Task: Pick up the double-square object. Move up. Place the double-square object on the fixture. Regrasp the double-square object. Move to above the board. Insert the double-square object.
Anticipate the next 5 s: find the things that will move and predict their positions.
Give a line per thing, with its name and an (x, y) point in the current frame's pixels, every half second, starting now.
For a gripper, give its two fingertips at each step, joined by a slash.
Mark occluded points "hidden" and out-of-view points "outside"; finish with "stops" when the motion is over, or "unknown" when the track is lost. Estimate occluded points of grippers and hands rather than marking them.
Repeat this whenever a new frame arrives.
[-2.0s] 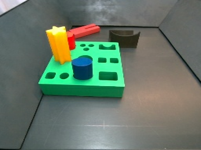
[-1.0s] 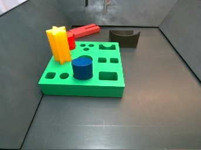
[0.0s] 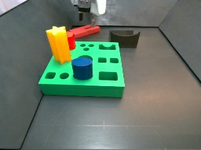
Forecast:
red double-square object: (84, 31) (84, 31) (84, 31) (84, 31) (85, 31) (85, 31) (86, 30) (85, 26) (85, 20) (85, 13) (85, 5)
gripper: (93, 27)/(82, 22) (91, 31)/(80, 25) (94, 31)/(84, 26) (94, 33)/(84, 28) (96, 34)/(86, 29) (94, 32)/(90, 30) (94, 32)/(89, 30) (94, 28)/(89, 26) (94, 22)/(89, 20) (94, 15)/(90, 14) (94, 7)/(89, 6)

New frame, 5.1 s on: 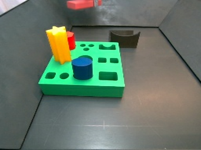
red double-square object: (84, 3) hidden (91, 1) (104, 3) (117, 4) (122, 0) (125, 1) (126, 6) (125, 20) (125, 28) (124, 34)
gripper: (94, 6)/(89, 5) outside (103, 1)/(95, 0) (112, 5)/(102, 5) (120, 7)/(110, 7) (124, 2)/(115, 2) (129, 2)/(120, 2) (128, 15)/(119, 15) (127, 29)/(119, 29) (128, 37)/(120, 36) (134, 32)/(116, 32)

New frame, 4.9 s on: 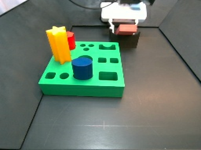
gripper: (133, 35)/(116, 35) (136, 22)/(117, 22) (140, 11)/(120, 10) outside outside outside outside outside outside (141, 8)/(119, 7) (138, 25)/(118, 25)

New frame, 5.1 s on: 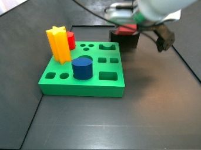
red double-square object: (124, 34) (129, 20) (133, 7) hidden hidden hidden (101, 0) (97, 0) (101, 2) (109, 15) (111, 27)
gripper: (137, 27)/(117, 27) (133, 25)/(124, 25) (139, 6)/(129, 7) outside outside outside outside outside outside (120, 0)/outside (119, 17)/(105, 16)

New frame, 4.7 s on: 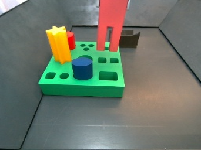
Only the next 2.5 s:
red double-square object: (111, 22) (111, 31) (112, 36) (113, 41) (112, 47) (110, 51)
gripper: (121, 9)/(106, 8) (119, 21)/(106, 20) (120, 25)/(107, 23) (122, 34)/(109, 32) (121, 37)/(108, 36) (117, 42)/(105, 41)

